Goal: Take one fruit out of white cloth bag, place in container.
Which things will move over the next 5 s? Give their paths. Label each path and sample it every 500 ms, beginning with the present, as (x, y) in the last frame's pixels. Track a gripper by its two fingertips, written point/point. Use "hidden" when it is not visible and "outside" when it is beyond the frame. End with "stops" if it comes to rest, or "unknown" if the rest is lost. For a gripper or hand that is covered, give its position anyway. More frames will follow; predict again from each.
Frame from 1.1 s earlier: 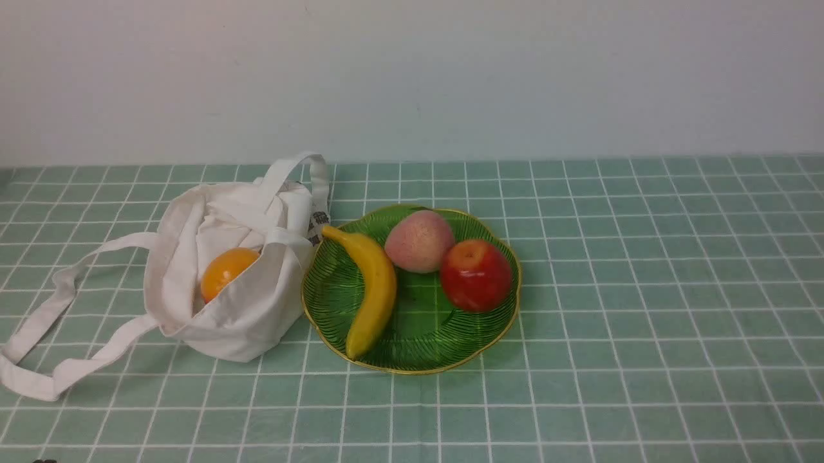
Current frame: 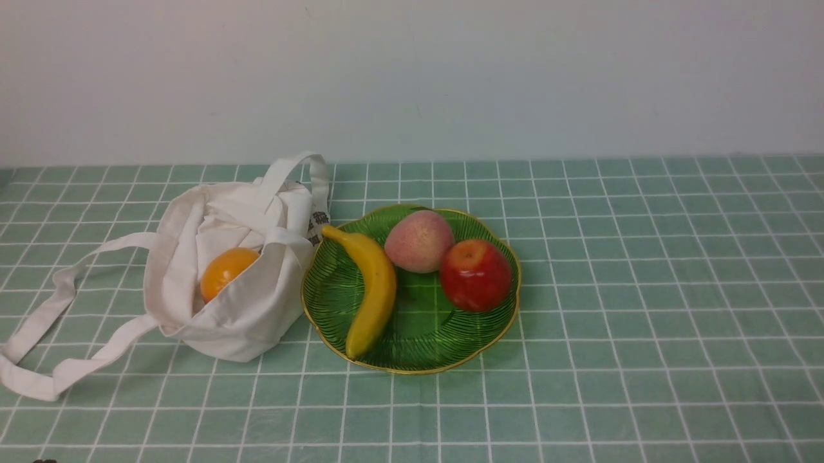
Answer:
orange-red pear: (232, 279) (232, 279) (232, 279) (232, 279) (232, 279) (230, 280) (224, 284) (225, 281) (192, 252) (280, 241) (395, 276)
robot's left gripper: outside outside outside (102, 434)/(102, 434) (125, 359)/(125, 359) (163, 260)/(201, 255) (183, 261)/(244, 252) (206, 270)/(257, 257) (174, 239)/(232, 235) (201, 187)/(266, 177) (394, 236)/(452, 242)

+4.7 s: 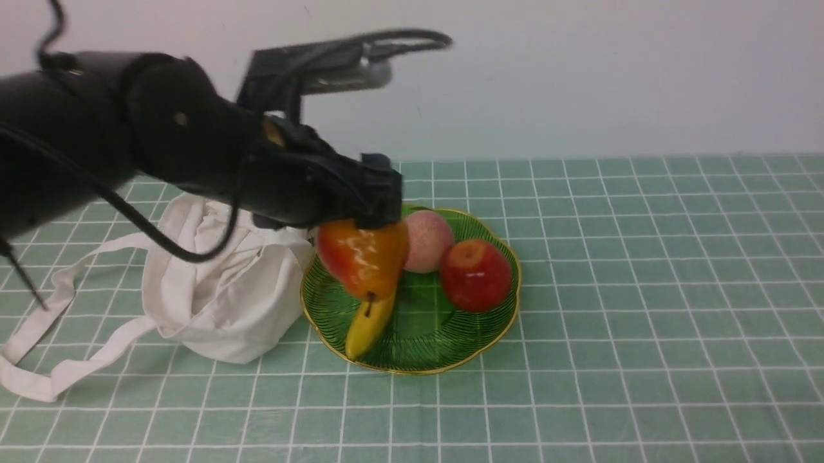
orange-red pear: (363, 255) (422, 295) (421, 317) (421, 327) stops
robot's left gripper: (328, 209)/(391, 211) (398, 250)/(457, 258) (396, 248)/(457, 253) (275, 160)/(275, 160) (105, 370)/(105, 370) (116, 442)/(116, 442) (94, 447)/(94, 447) outside outside stops

